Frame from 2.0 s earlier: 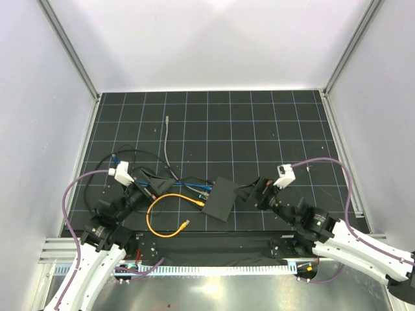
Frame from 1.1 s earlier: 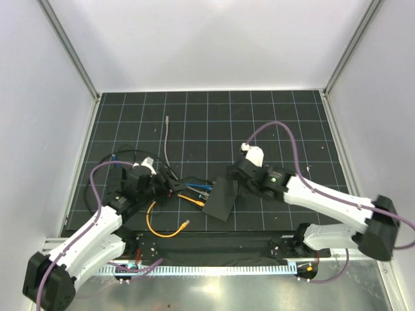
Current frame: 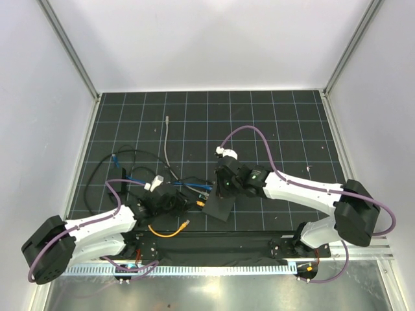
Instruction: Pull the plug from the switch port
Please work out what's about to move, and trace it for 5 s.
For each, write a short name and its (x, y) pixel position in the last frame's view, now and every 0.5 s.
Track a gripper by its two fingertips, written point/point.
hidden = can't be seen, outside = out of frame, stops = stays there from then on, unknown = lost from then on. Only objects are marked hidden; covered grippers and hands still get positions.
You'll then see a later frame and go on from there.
right gripper: (217, 188)/(221, 198) (215, 192)/(219, 203) (215, 193)/(219, 203) (215, 194)/(219, 205) (204, 191)/(211, 205) (189, 189)/(203, 207) (186, 189)/(203, 207) (185, 190)/(204, 209) (182, 197)/(198, 210) (182, 198)/(198, 212) (181, 200)/(196, 214)

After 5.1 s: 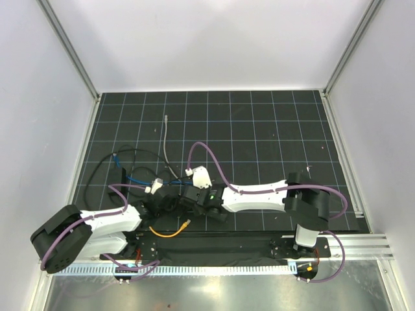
left gripper: (195, 205)/(193, 209) (195, 205)/(193, 209) (194, 205)/(192, 208) (192, 204)/(190, 207) (184, 202)/(182, 205) (170, 198)/(168, 201) (164, 193)/(162, 197) (167, 197)/(163, 202) (161, 194)/(151, 206) (136, 200)/(123, 214) (133, 207)/(124, 221)

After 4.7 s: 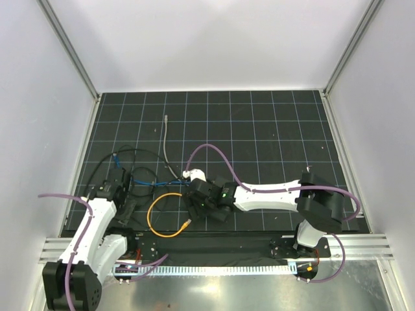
black network switch: (219, 198) (219, 198) (219, 197) (220, 195) (221, 193) stops
black power adapter: (117, 182) (117, 182) (117, 175) (107, 165) (108, 146) (119, 120) (131, 94) (136, 101) (138, 115) stops
left gripper: (134, 206)/(123, 222) (132, 207)/(124, 219) (119, 175)/(115, 181) (108, 145)/(106, 149) (108, 122)/(105, 125) (113, 98)/(111, 101) (118, 75)/(116, 78) (126, 76)/(124, 79) (132, 85)/(130, 89) (130, 93)/(122, 102) (127, 133)/(114, 148)
right gripper: (185, 203)/(195, 220) (186, 204)/(196, 221) (187, 206)/(196, 222) (188, 206)/(196, 222) (191, 203)/(199, 219) (196, 199)/(205, 214) (202, 195)/(210, 209) (209, 193)/(217, 208) (214, 192)/(222, 208) stops

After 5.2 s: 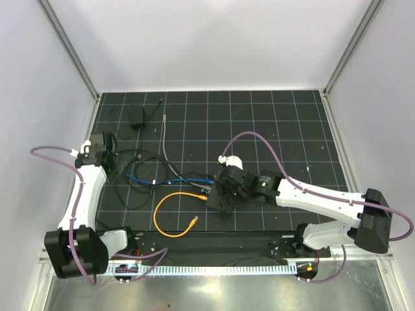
left gripper: (126, 165)/(115, 181) (132, 188)/(125, 202) (131, 195)/(126, 209) (130, 198)/(125, 211) (130, 203)/(126, 213) (119, 193)/(116, 199) (115, 158)/(110, 166) (132, 133)/(121, 145) (143, 135)/(128, 149) (148, 131)/(132, 143) (145, 120)/(137, 127)

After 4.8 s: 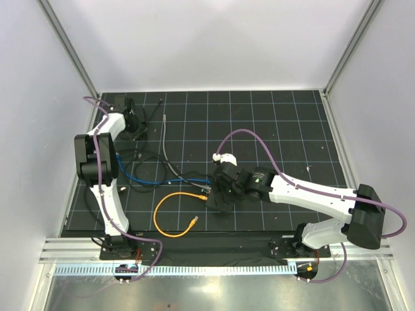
black power adapter: (138, 117) (145, 108) (150, 101) (149, 96) stops
left gripper: (146, 130)/(137, 139) (143, 98)/(138, 102) (136, 66)/(133, 70) (133, 56)/(125, 66) (159, 99)/(148, 115) (171, 170)/(158, 186) (191, 185)/(180, 199) (204, 192)/(193, 204) (206, 196)/(198, 206) (207, 197)/(201, 207) (207, 198)/(202, 206)
right gripper: (211, 190)/(222, 204) (211, 189)/(222, 203) (211, 187)/(224, 202) (211, 186)/(225, 201) (210, 185)/(225, 200) (208, 183)/(219, 198) (212, 180)/(221, 195) stops

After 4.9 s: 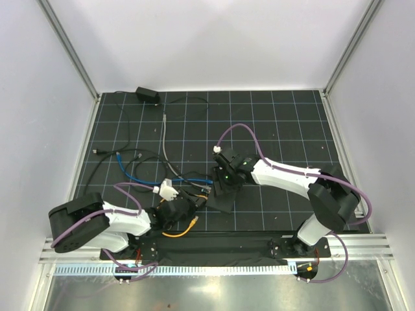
orange ethernet cable: (178, 213) (178, 213) (178, 213) (179, 213) (179, 213) (180, 213) (180, 212) (181, 212) (180, 213) (174, 210) (168, 206)
left gripper: (207, 198)/(202, 206) (207, 197)/(203, 205) (207, 196)/(204, 203) (209, 196)/(206, 201) (209, 196)/(207, 201) (210, 196)/(207, 200) (211, 194)/(208, 199) (210, 195)/(208, 199) (207, 197)/(205, 201) (201, 200)/(199, 206) (194, 206)/(191, 213)
right gripper: (213, 179)/(219, 195) (213, 179)/(219, 195) (213, 179)/(219, 195) (213, 179)/(219, 195) (213, 179)/(219, 195) (213, 179)/(219, 195) (210, 176)/(217, 190) (202, 174)/(215, 191) (195, 179)/(209, 196) (190, 182)/(206, 202) (192, 182)/(209, 202)

